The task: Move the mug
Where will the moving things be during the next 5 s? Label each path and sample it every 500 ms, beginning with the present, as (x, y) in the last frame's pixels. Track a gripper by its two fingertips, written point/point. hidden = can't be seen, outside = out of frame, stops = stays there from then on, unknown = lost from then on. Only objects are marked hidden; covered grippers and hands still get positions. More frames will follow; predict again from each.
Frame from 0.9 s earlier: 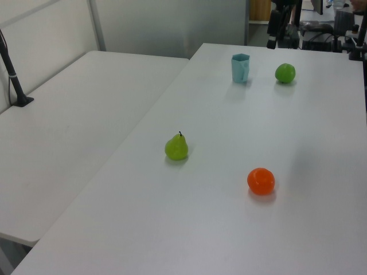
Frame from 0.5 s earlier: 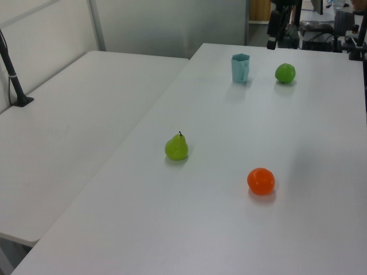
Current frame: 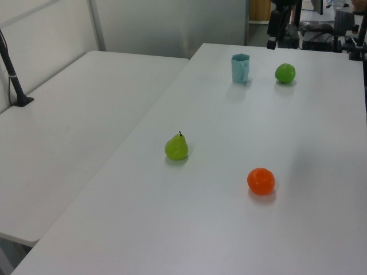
gripper: (278, 40)/(270, 48) (277, 41)/(269, 49) (273, 29)/(258, 35) (275, 28)/(257, 32) (267, 51)/(250, 55) (263, 60)/(247, 63) (259, 65)/(243, 67) (254, 70)/(238, 72) (248, 75)/(236, 76) (244, 77)/(239, 77) (244, 76)/(239, 77)

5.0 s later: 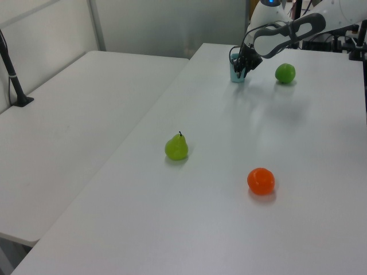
light blue mug: (238, 68) (237, 68) (232, 63) (221, 43) (243, 53) (268, 71) (288, 94) (284, 101) (278, 104) (281, 106) (283, 107)
gripper: (244, 76)/(239, 77) (243, 76)/(239, 77) (238, 72)/(234, 73) (229, 52)/(224, 53) (246, 45)/(242, 47) (287, 73)/(285, 76) (309, 97)/(309, 101) (297, 102)/(297, 106) (293, 107)/(293, 110) (294, 109)/(294, 113) (299, 102)/(299, 115)

